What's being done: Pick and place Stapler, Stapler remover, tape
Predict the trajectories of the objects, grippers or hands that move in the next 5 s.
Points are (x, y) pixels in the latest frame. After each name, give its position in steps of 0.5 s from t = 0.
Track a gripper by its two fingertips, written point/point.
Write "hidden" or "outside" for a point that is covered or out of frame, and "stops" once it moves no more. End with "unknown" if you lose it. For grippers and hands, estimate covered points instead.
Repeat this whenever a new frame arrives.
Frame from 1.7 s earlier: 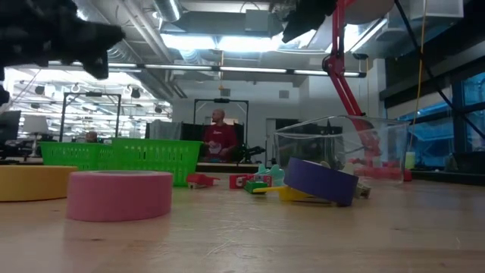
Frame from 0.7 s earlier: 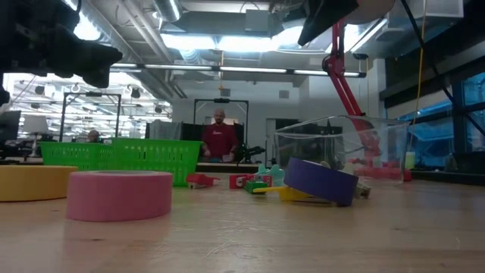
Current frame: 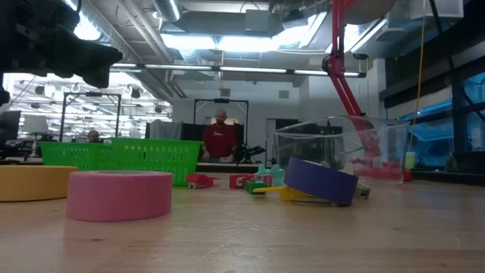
purple tape roll: (321, 181) (321, 181) (321, 181) (321, 181) (321, 181) (322, 179) (318, 164) (282, 81) hidden hidden (172, 16)
robot's right gripper: outside outside (388, 18)/(349, 29) (420, 164)/(358, 145) (394, 196)/(343, 170) (362, 201)/(333, 184) (349, 188)/(341, 183) (308, 97)/(301, 95) outside outside (166, 18)/(165, 19)

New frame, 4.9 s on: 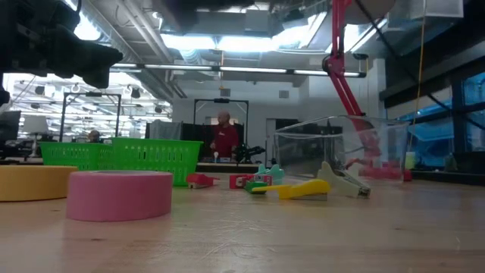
purple tape roll: (173, 2) (168, 72) (164, 132) (161, 149) (158, 166) stops
robot's right gripper: (175, 1)/(173, 2) (161, 104)/(160, 104) (160, 127)/(161, 128) (156, 122)/(157, 123) (144, 101)/(147, 104) (139, 64)/(142, 72) (127, 1)/(126, 17) outside outside (148, 104)/(125, 97) (160, 181)/(134, 164)

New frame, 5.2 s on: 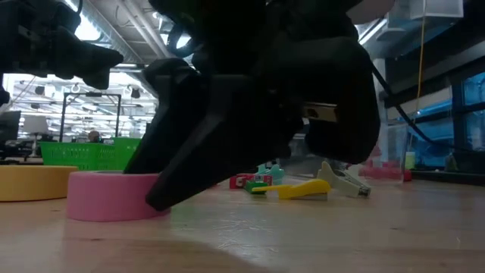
pink tape roll: (120, 196) (126, 189) (148, 175) (145, 92) (142, 9) (167, 64) (164, 101) (154, 113) (145, 126) (145, 141) (144, 155)
robot's right gripper: (157, 217)/(132, 193) (162, 223)/(150, 211) (177, 215)/(171, 211) (165, 68)/(161, 72) outside (161, 56)/(162, 59) (159, 96)/(160, 97) (141, 118)/(142, 120) (140, 116)/(142, 120) (132, 86)/(138, 99) (128, 17)/(133, 41)

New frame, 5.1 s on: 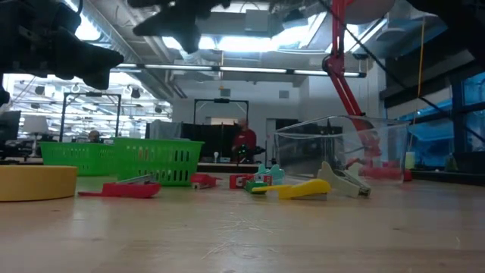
robot's right gripper: (128, 4)/(133, 31) outside outside/(281, 20) (349, 45)/(328, 60) (344, 124)/(323, 120) (350, 142)/(330, 140) (302, 133)/(291, 132) (354, 153)/(336, 152) (341, 185)/(331, 177) (341, 184)/(340, 181) (347, 175)/(347, 175)

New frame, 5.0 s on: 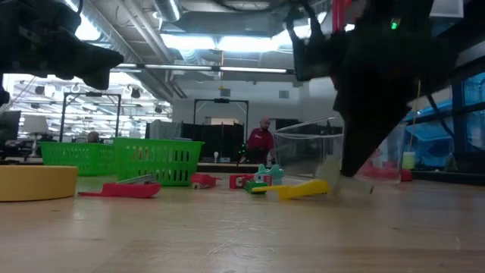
beige staple remover: (343, 178) (334, 178) (325, 178) (318, 177) (311, 175) (305, 174) (297, 79) (295, 16) (309, 79) (307, 121) (305, 162)
yellow stapler: (299, 190) (294, 191) (290, 192) stops
robot's right gripper: (347, 175)/(347, 175) (328, 115)/(328, 115) (349, 136)/(351, 143) (320, 162)/(333, 169) (309, 184)/(317, 185) (315, 184)/(317, 184) (299, 77)/(301, 80) (298, 16)/(300, 19) (319, 79)/(321, 79) (330, 140)/(333, 140) (332, 146)/(339, 146)

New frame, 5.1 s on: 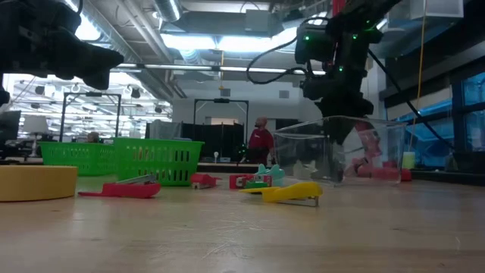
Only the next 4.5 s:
robot's right gripper: (329, 145)/(337, 146) (294, 96)/(304, 102) (284, 49)/(283, 60) (286, 118)/(264, 112) (282, 178)/(264, 172) (269, 176)/(261, 172) (266, 179)/(260, 176) (263, 179)/(263, 179) (271, 184)/(263, 179) (286, 178)/(272, 171)

